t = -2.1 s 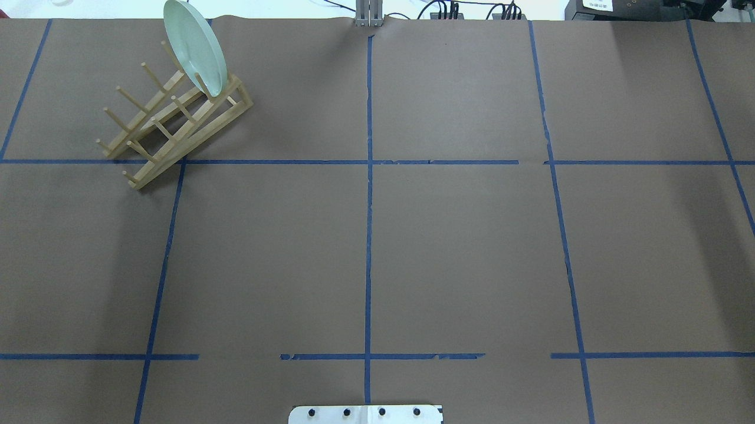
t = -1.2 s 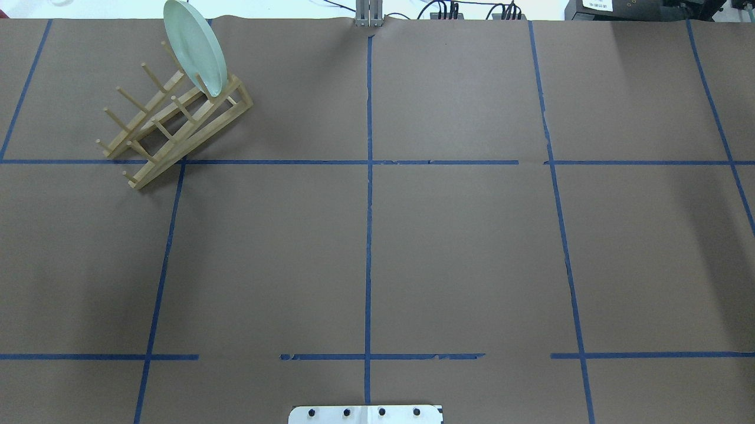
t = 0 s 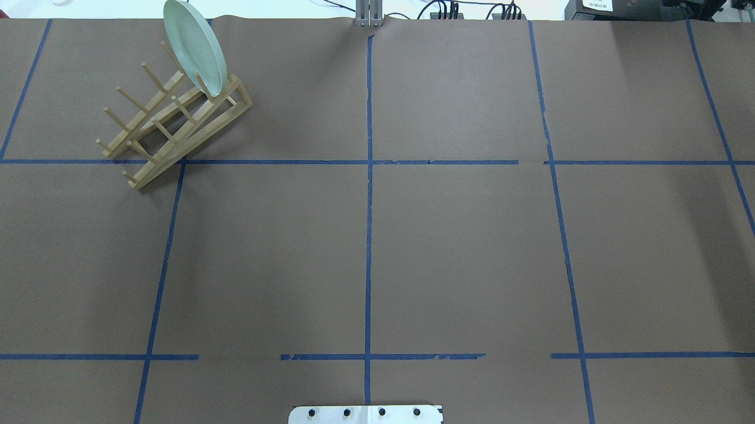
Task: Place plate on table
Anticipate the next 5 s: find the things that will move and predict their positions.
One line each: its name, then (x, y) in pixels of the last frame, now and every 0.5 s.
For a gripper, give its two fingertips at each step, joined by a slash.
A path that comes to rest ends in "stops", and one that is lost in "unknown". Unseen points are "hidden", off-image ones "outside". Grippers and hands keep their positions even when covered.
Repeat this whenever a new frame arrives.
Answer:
pale green plate: (196, 48) (196, 48) (196, 48) (196, 48) (196, 48) (197, 49) (195, 47) (178, 38) (147, 11) (107, 6) (154, 87)
robot's left gripper: outside (64, 3)/outside (143, 32)/outside (165, 36)/outside (175, 31)/outside (186, 24)/outside (192, 16)/(201, 3) (186, 3)/(186, 2) outside outside (171, 37)/(172, 36)

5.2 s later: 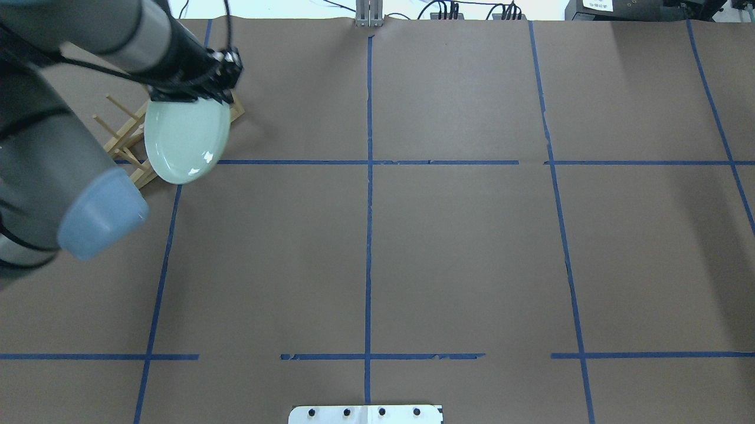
pale green plate: (188, 133) (240, 225) (264, 248) (281, 263) (288, 271) stops
robot's left gripper: (223, 97)/(225, 96) (288, 213)/(290, 213) (306, 260)/(307, 260) (330, 266)/(332, 266) (311, 226)/(337, 231) (266, 173)/(316, 183) (163, 89)/(214, 105) outside outside outside outside

